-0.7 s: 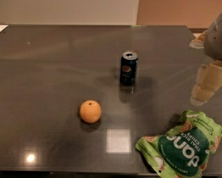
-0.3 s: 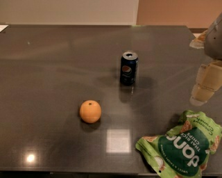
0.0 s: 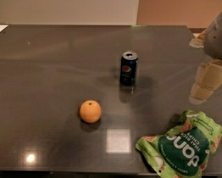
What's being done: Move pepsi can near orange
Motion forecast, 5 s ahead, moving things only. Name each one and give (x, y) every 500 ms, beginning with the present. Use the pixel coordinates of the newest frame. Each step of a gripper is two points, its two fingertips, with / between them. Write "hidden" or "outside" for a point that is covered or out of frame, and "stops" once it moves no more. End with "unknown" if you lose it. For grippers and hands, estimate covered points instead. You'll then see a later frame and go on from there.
blue pepsi can: (129, 68) (129, 68) (129, 68) (129, 68) (129, 68) (129, 68) (129, 68) (128, 68) (127, 71) (126, 75) (125, 82)
robot gripper: (195, 101)/(191, 44) (174, 86)/(175, 35) (157, 78)/(161, 33) (145, 76)/(150, 35) (136, 77)/(143, 40) (132, 77)/(138, 43) (128, 76)/(134, 48) (126, 70)/(128, 56) (126, 72)/(127, 59) (126, 77)/(126, 62) (125, 84)/(123, 68)

